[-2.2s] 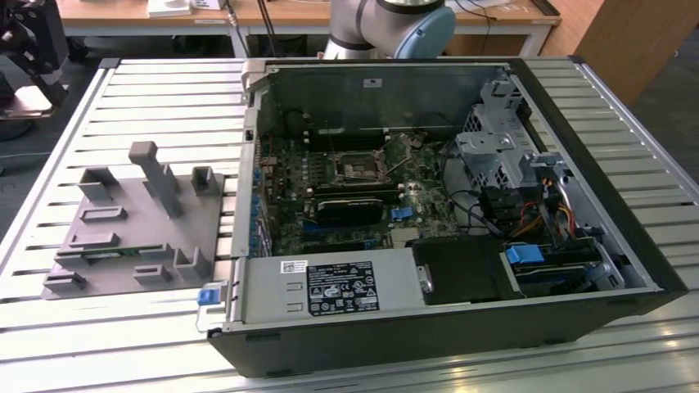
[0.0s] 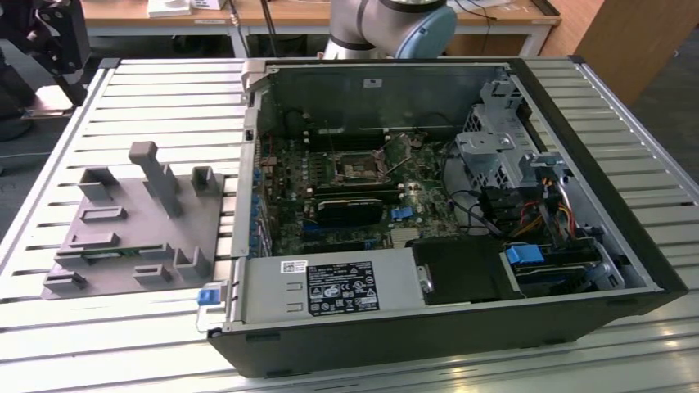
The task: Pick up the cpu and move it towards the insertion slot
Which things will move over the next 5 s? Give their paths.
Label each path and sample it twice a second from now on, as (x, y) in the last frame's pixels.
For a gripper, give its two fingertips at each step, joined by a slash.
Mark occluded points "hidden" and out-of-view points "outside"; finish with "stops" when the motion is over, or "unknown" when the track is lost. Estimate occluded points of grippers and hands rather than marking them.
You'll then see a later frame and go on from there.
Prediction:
square metallic CPU chip: (49, 102) (54, 101) (59, 101) (64, 101) (68, 100) (73, 100) (77, 100) (81, 100) (85, 100) (88, 100) (92, 100)
gripper: (75, 98)/(29, 100) (79, 98)/(33, 100) (84, 98)/(38, 100) (88, 98)/(42, 100) (92, 98)/(46, 100) (96, 98)/(50, 99) (99, 98)/(54, 99) (103, 98)/(57, 99) (106, 98)/(61, 99) (110, 98)/(65, 99) (114, 97)/(69, 99)

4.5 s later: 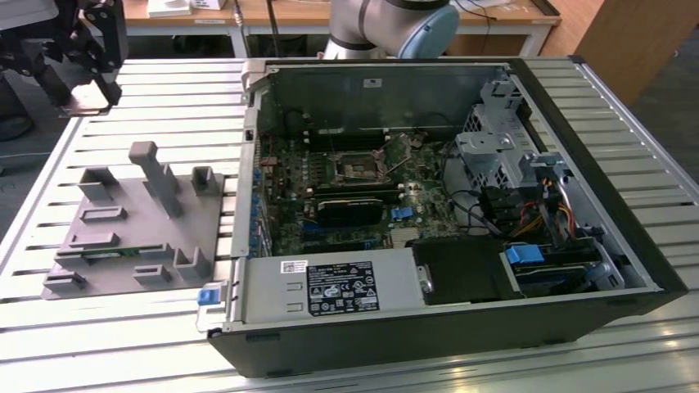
square metallic CPU chip: (88, 100) (92, 100) (96, 100) (99, 99) (104, 99) (108, 99) (112, 99) (115, 99) (118, 99) (122, 99) (126, 99)
gripper: (110, 98)/(65, 99) (114, 97)/(69, 99) (119, 97)/(74, 99) (123, 97)/(78, 99) (127, 97)/(82, 99) (130, 97)/(86, 99) (134, 97)/(90, 98) (138, 97)/(93, 98) (141, 97)/(97, 98) (144, 97)/(100, 98) (148, 97)/(104, 98)

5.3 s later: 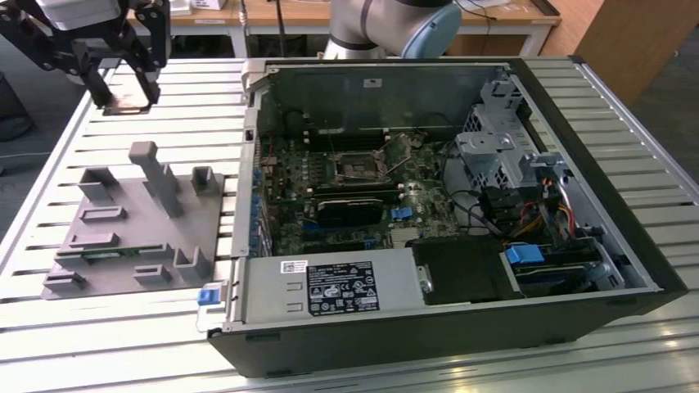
square metallic CPU chip: (128, 99) (131, 99) (135, 99) (138, 99) (142, 99) (146, 99) (150, 98) (153, 98) (157, 98) (160, 98) (164, 98)
gripper: (150, 96)/(106, 98) (154, 96)/(110, 98) (159, 96)/(115, 98) (162, 96)/(118, 98) (166, 96)/(122, 98) (169, 96)/(126, 97) (173, 96)/(130, 97) (177, 96)/(133, 97) (180, 96)/(137, 97) (184, 96)/(141, 97) (187, 96)/(144, 97)

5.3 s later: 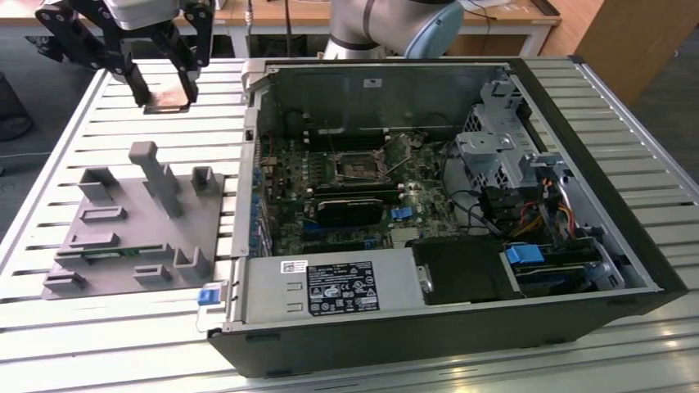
square metallic CPU chip: (166, 98) (170, 98) (173, 98) (177, 97) (181, 97) (185, 97) (188, 97) (192, 97) (196, 96) (200, 96) (204, 96)
gripper: (190, 95)/(147, 97) (193, 95)/(150, 97) (197, 95)/(154, 97) (201, 95)/(158, 97) (205, 95)/(162, 97) (209, 95)/(166, 96) (212, 95)/(170, 96) (216, 95)/(174, 96) (220, 95)/(178, 96) (223, 95)/(181, 96) (227, 94)/(185, 96)

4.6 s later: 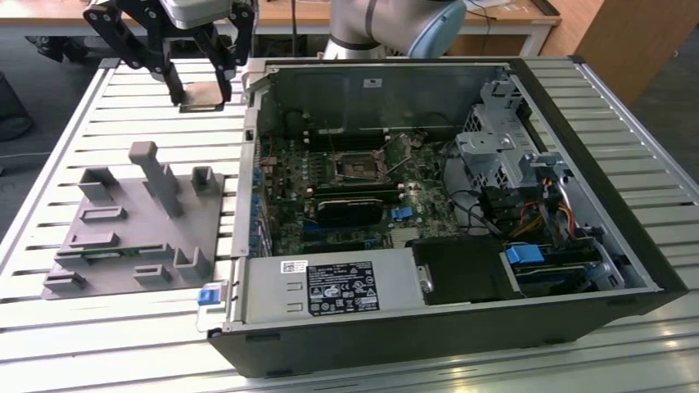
square metallic CPU chip: (201, 96) (204, 96) (208, 96) (211, 96) (214, 95) (218, 95) (223, 94) (228, 93) (232, 92) (237, 90) (242, 86)
gripper: (224, 94)/(182, 96) (228, 94)/(186, 96) (231, 94)/(189, 96) (234, 94)/(192, 95) (238, 94)/(196, 95) (242, 94)/(200, 95) (246, 93)/(204, 94) (250, 92)/(209, 94) (255, 91)/(214, 92) (260, 88)/(219, 90) (264, 85)/(224, 86)

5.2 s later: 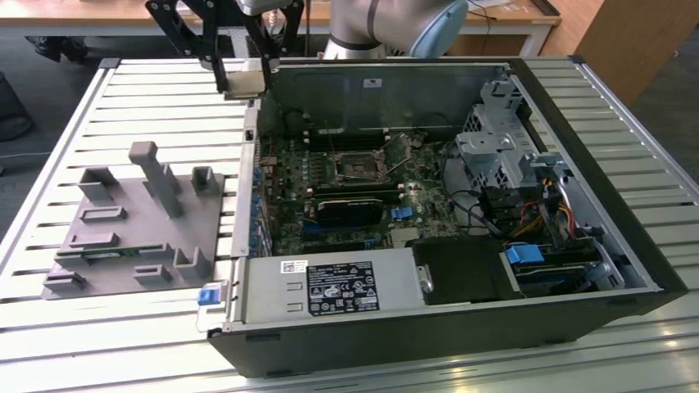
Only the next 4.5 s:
square metallic CPU chip: (245, 84) (250, 81) (256, 78) (262, 75) (268, 73) (274, 71) (281, 68) (288, 66) (297, 65) (311, 65)
gripper: (266, 83)/(226, 84) (272, 79)/(232, 80) (277, 76)/(238, 77) (283, 73)/(244, 74) (288, 71)/(250, 72) (294, 69)/(256, 70) (301, 67)/(264, 68) (307, 65)/(271, 66) (315, 64)/(279, 65) (329, 63)/(293, 64)

